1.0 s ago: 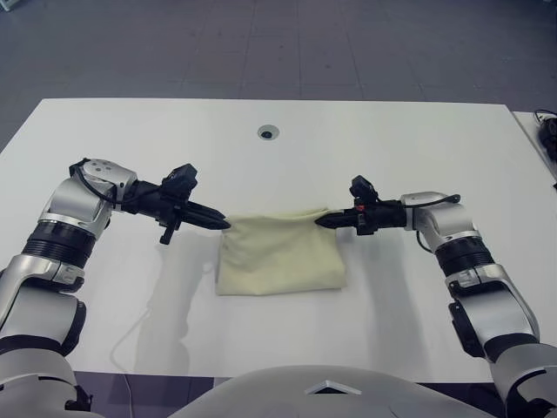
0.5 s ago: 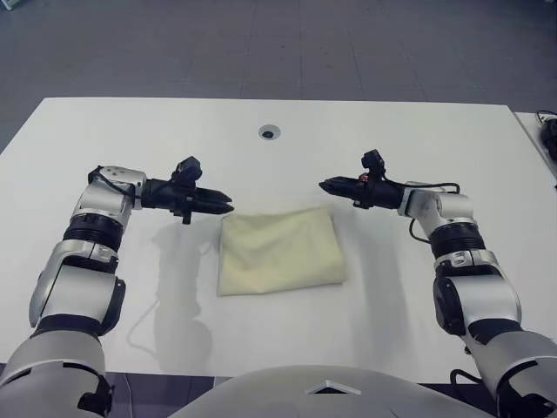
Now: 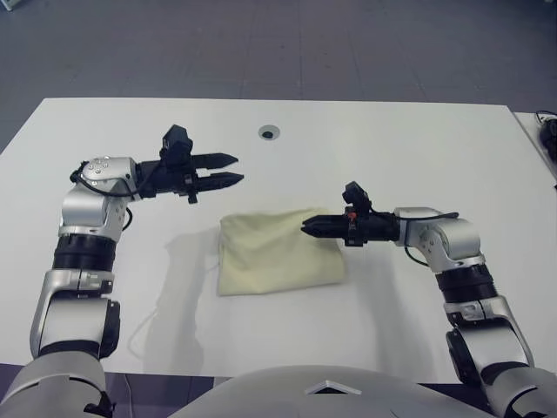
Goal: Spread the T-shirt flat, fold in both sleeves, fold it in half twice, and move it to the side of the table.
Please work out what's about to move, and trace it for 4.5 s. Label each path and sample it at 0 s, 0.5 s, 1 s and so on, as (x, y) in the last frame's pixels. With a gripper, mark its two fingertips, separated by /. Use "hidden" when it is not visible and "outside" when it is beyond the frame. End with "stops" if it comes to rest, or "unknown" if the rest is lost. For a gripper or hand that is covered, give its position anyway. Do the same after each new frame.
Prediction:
pale yellow folded T-shirt: (281, 252) (281, 253) (268, 245) (269, 245) (269, 245) (274, 238) (299, 203) (393, 170) (392, 180) (393, 181)
left gripper: (238, 159)/(245, 177) (247, 226)/(248, 227) (236, 212)/(237, 215) (201, 116)/(221, 133) (163, 83)/(209, 108) (163, 87)/(214, 112) (165, 100)/(214, 124) (165, 102)/(214, 125) (171, 110)/(218, 133) (183, 126)/(230, 139)
right gripper: (300, 229)/(302, 222) (311, 268)/(312, 266) (307, 253)/(308, 252) (300, 212)/(301, 210) (349, 195)/(350, 194) (309, 232)/(310, 231) (325, 201)/(326, 199) (406, 189)/(409, 185) (441, 114)/(464, 111) (371, 142)/(396, 137)

